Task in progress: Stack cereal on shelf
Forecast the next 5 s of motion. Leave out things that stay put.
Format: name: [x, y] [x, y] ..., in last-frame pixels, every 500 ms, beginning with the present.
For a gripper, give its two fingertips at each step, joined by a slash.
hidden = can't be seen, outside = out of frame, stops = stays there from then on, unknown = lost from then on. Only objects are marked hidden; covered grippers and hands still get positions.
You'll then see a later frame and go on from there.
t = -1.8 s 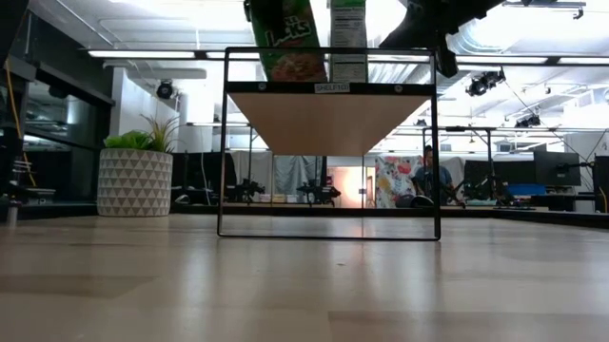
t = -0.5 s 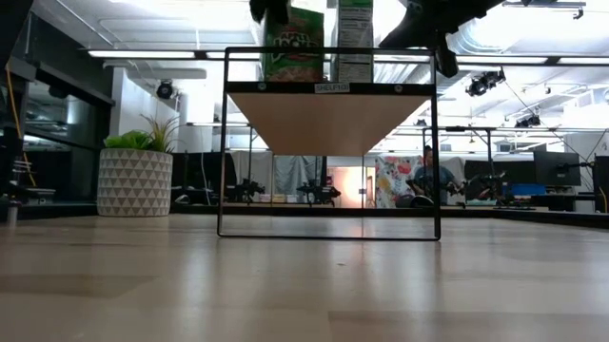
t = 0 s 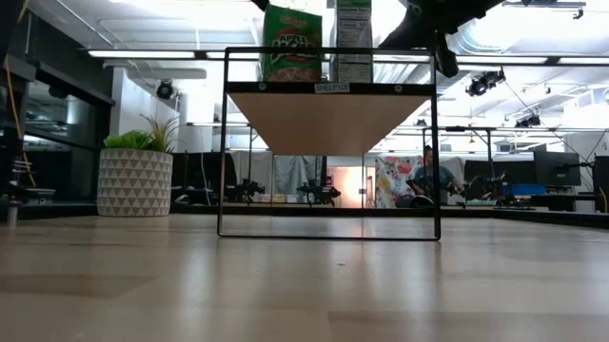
green Apple Jacks cereal box: [292, 49] [291, 49] [292, 49] [298, 46] [308, 42] stops
robot's left gripper: [268, 14]/outside [260, 51]/[260, 51] [258, 81]/[258, 81] [266, 72]/[266, 72] [278, 63]/[278, 63] [284, 72]/[284, 72] [291, 61]/[291, 61] [274, 64]/[274, 64] [253, 19]/[253, 19] [257, 7]/[257, 7] [257, 6]/[257, 6]
robot's right gripper: [381, 50]/[381, 50] [381, 50]/[381, 50] [381, 50]/[381, 50] [381, 51]/[381, 51] [383, 39]/[383, 39] [377, 54]/[377, 54] [373, 52]/[373, 52] [387, 59]/[387, 59] [457, 37]/[457, 37] outside outside

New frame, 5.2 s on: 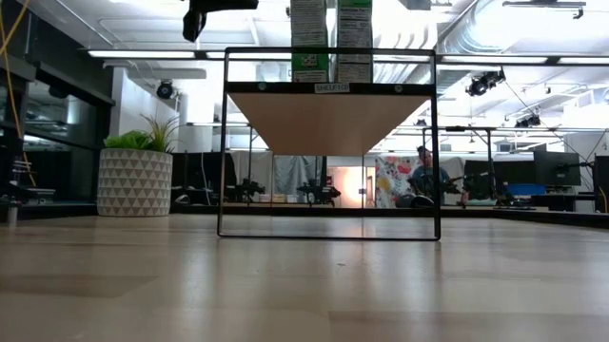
robot's left gripper: [257, 5]/[257, 5] [257, 6]/[257, 6] [257, 5]/[257, 5] outside [255, 1]/[255, 1] outside outside outside outside outside outside

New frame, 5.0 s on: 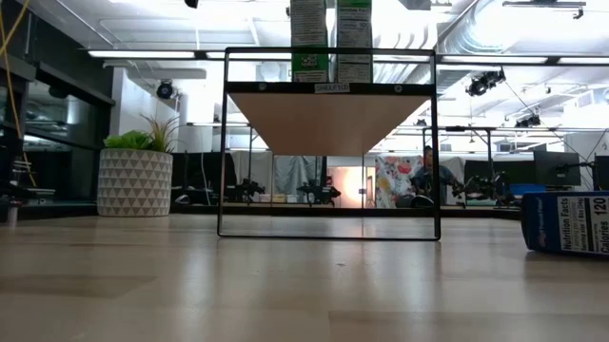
blue Frosted Flakes cereal box: [588, 224] [588, 224] [586, 224] [584, 224] [580, 224] [574, 224] [568, 223] [565, 223] [566, 221] [583, 207] [604, 189]

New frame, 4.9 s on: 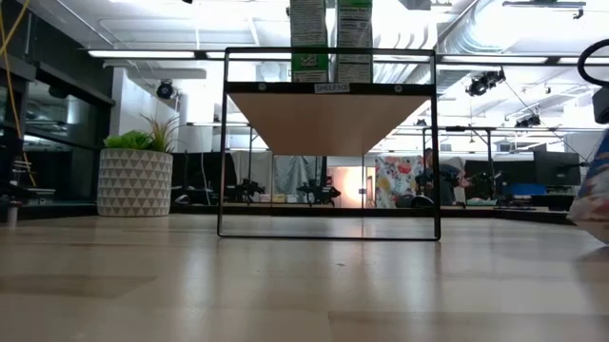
blue Frosted Flakes cereal box: [604, 191] [605, 182] [604, 176] [602, 169] [600, 168] stops
robot's right gripper: outside outside outside outside outside outside outside [571, 28]/outside [581, 96]/outside [602, 128]/outside [594, 130]/outside

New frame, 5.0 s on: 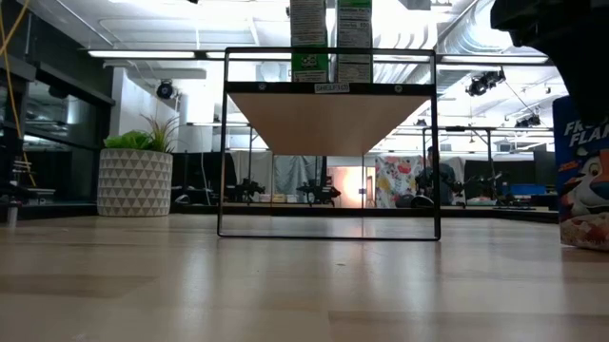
blue Frosted Flakes cereal box: [596, 167] [596, 167] [591, 135] [521, 57] [410, 21] [376, 43] [368, 50] [362, 52] stops
robot's right gripper: [594, 130]/outside [603, 130]/outside outside outside [405, 8]/[417, 15] [363, 59]/[375, 63] [357, 65]/[369, 68] [353, 64]/[371, 69] [339, 57]/[360, 66] [342, 21]/[359, 32] [409, 49]/[410, 49]

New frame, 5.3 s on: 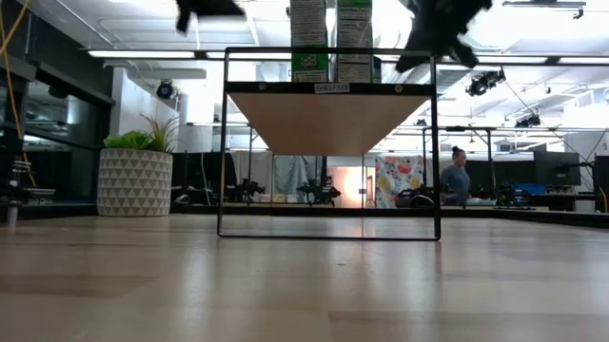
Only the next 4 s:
robot's left gripper: [244, 7]/[244, 7] [274, 87]/[274, 87] [288, 86]/[288, 86] [291, 79]/[291, 79] [298, 95]/[298, 95] stops
robot's right gripper: [399, 71]/[399, 72] [392, 101]/[392, 101] [384, 95]/[384, 95] [371, 105]/[371, 105] [365, 99]/[365, 99] [357, 106]/[357, 106] [354, 101]/[354, 101] stops

